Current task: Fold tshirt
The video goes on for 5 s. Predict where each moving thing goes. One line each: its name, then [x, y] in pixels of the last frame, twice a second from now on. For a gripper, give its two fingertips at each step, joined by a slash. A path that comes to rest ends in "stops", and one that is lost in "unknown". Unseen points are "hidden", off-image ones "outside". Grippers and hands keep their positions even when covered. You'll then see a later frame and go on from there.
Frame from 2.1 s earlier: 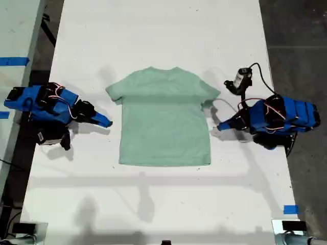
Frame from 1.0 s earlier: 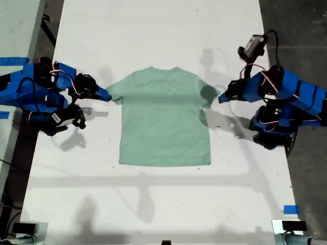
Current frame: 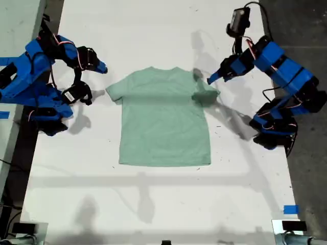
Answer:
green t-shirt: [164, 117] [164, 117] [166, 116] [169, 115] [165, 117] [165, 117] [165, 117] [165, 117] [159, 113] [155, 111] [156, 112]
robot's left gripper: [104, 71]/[104, 71] [107, 73]/[107, 73] [107, 74]/[108, 74] [108, 76]/[108, 75] [108, 78]/[108, 78] [109, 78]/[114, 77] [109, 76]/[119, 75] [116, 82]/[127, 81] [117, 83]/[117, 83] [123, 71]/[123, 71] [157, 77]/[157, 77]
robot's right gripper: [225, 79]/[214, 80] [223, 87]/[212, 89] [222, 88]/[221, 88] [213, 79]/[212, 79] [175, 90]/[174, 90] [176, 93]/[161, 98] [204, 87]/[192, 91] [210, 91]/[199, 95] [217, 93]/[207, 96] [216, 94]/[206, 96] [217, 96]/[207, 98]

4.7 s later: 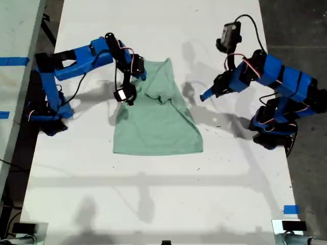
robot's left gripper: [142, 76]/[142, 76] [159, 79]/[161, 80] [147, 74]/[159, 75] [116, 106]/[128, 108] [119, 118]/[130, 119] [120, 114]/[131, 115] [120, 113]/[132, 114] [120, 113]/[132, 114] [120, 113]/[132, 114] [118, 114]/[130, 115] [121, 126]/[132, 128]
robot's right gripper: [217, 94]/[207, 96] [217, 96]/[207, 98] [218, 100]/[209, 102] [219, 114]/[209, 119] [207, 124]/[196, 129] [202, 127]/[200, 128] [207, 125]/[206, 126] [186, 124]/[186, 124] [173, 133]/[161, 138] [186, 120]/[175, 125] [192, 120]/[182, 124]

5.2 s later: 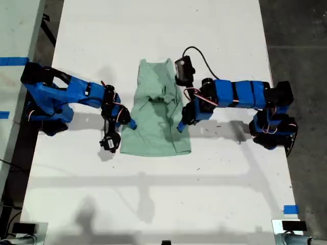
green t-shirt: [156, 112] [155, 112] [155, 111] [154, 110] [154, 110] [154, 110] [154, 110] [154, 110] [154, 118] [154, 127] [154, 124]
robot's left gripper: [119, 126]/[130, 127] [117, 122]/[117, 122] [133, 124]/[133, 124] [138, 128]/[150, 133] [120, 120]/[132, 123] [118, 138]/[127, 137] [124, 148]/[132, 147] [126, 152]/[134, 153] [128, 151]/[129, 151] [132, 171]/[132, 171] [131, 165]/[131, 165]
robot's right gripper: [194, 122]/[183, 127] [193, 125]/[184, 129] [192, 125]/[183, 130] [192, 128]/[182, 132] [192, 128]/[183, 132] [189, 136]/[178, 140] [179, 146]/[167, 150] [178, 149]/[167, 152] [171, 152]/[170, 153] [178, 167]/[177, 167] [176, 153]/[175, 153]

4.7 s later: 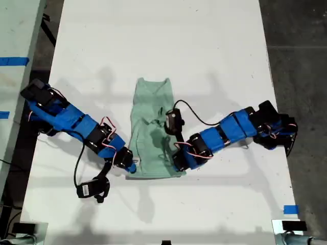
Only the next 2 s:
green t-shirt: [154, 131] [155, 119] [156, 106] [154, 103] [154, 103]
robot's left gripper: [131, 175]/[131, 175] [138, 139]/[138, 139] [141, 93]/[141, 93] [104, 32]/[113, 27] [110, 66]/[116, 63]
robot's right gripper: [179, 169]/[178, 170] [173, 128]/[172, 129] [172, 94]/[171, 94] [201, 52]/[187, 52] [230, 80]/[220, 79]

